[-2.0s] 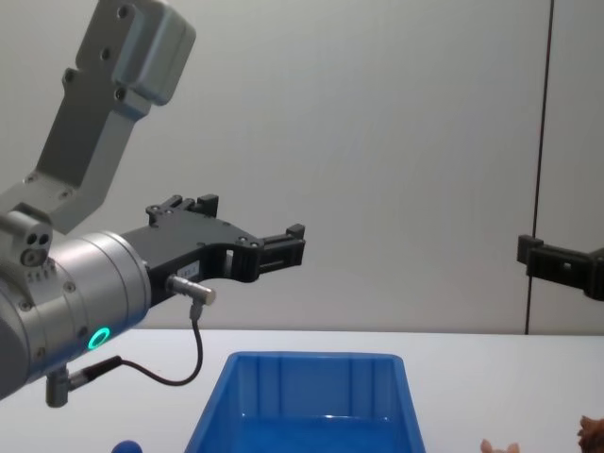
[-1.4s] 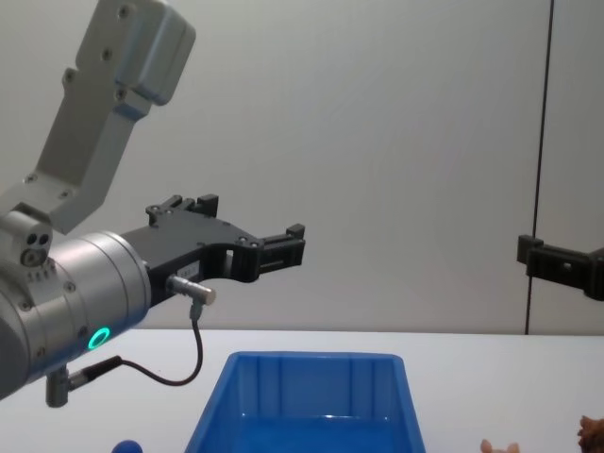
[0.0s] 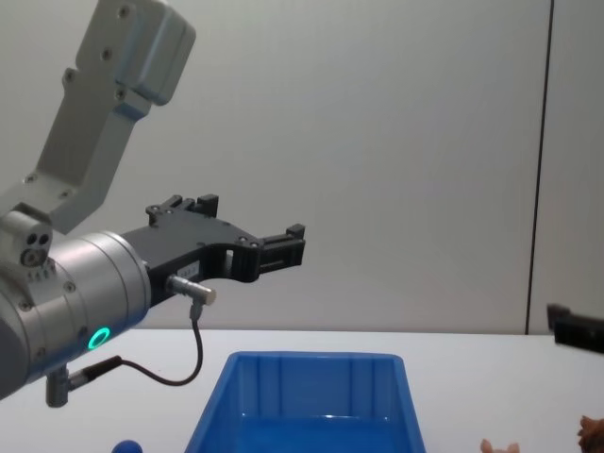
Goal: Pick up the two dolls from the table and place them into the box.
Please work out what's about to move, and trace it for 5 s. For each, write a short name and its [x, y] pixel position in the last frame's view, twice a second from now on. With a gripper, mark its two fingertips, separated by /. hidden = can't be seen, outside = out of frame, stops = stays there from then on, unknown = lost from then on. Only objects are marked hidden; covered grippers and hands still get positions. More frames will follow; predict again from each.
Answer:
brown toy lion: [593, 437] [593, 437] [593, 437] [593, 437] [586, 436] [580, 415] [537, 339] [451, 330] [362, 394] [249, 447] [257, 446]
right gripper: [555, 318]/[602, 307] [571, 394]/[602, 379] outside outside outside [579, 447]/[602, 440] [528, 361]/[565, 352] [441, 333]/[482, 322] [351, 354]/[394, 340] [326, 371]/[400, 347] [381, 359]/[465, 339]

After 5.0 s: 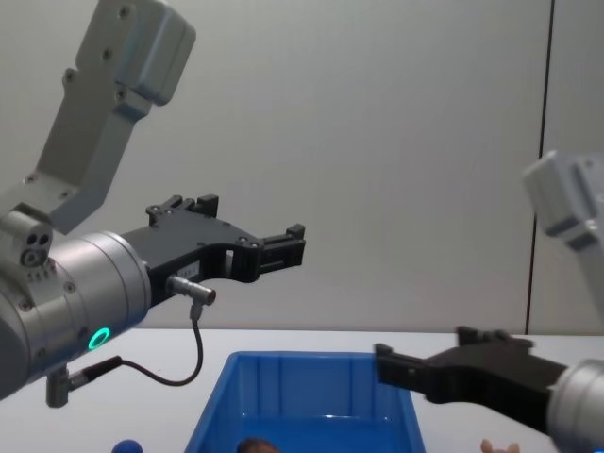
pink toy pig: [499, 448] [499, 448] hidden [499, 448] [499, 448] [480, 448] [483, 425] [474, 351] [413, 309] [379, 371] [344, 434]
right gripper: [381, 359]/[465, 339] [450, 392]/[543, 370] [477, 423]/[573, 399] outside outside outside outside [458, 368]/[502, 357] [398, 316]/[445, 303] [356, 332]/[419, 314] [313, 347]/[393, 325]

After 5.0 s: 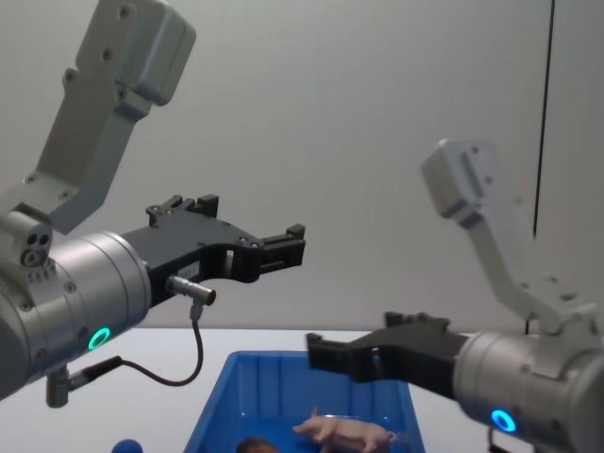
left gripper: [210, 206]/[297, 239] [210, 206]/[297, 239] [206, 209]/[293, 241] [180, 233]/[267, 261] [126, 287]/[212, 308] [93, 345]/[178, 364] [81, 391]/[164, 410] [82, 420]/[162, 438] [88, 436]/[160, 451] [102, 445]/[146, 451] [110, 432]/[139, 437]
right gripper: [313, 347]/[393, 325] [386, 335]/[471, 318] [448, 325]/[537, 312] [464, 324]/[554, 311] [469, 323]/[560, 310] stops

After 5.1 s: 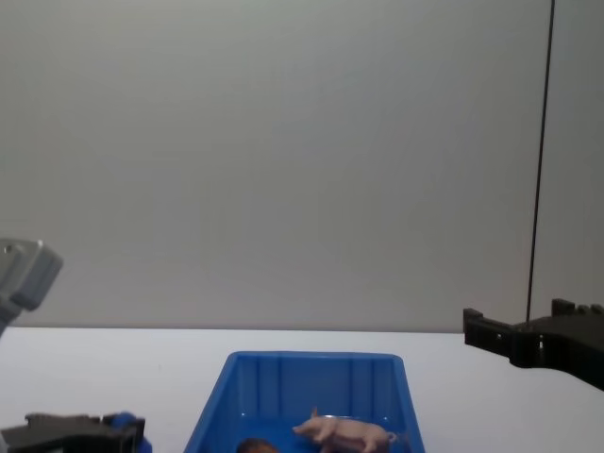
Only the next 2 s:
small blue toy: [128, 437] [153, 353] hidden hidden hidden
left gripper: [110, 427]/[139, 432] [137, 338]/[163, 343] [193, 293]/[223, 304] [255, 259]/[292, 276] [293, 239]/[333, 260]

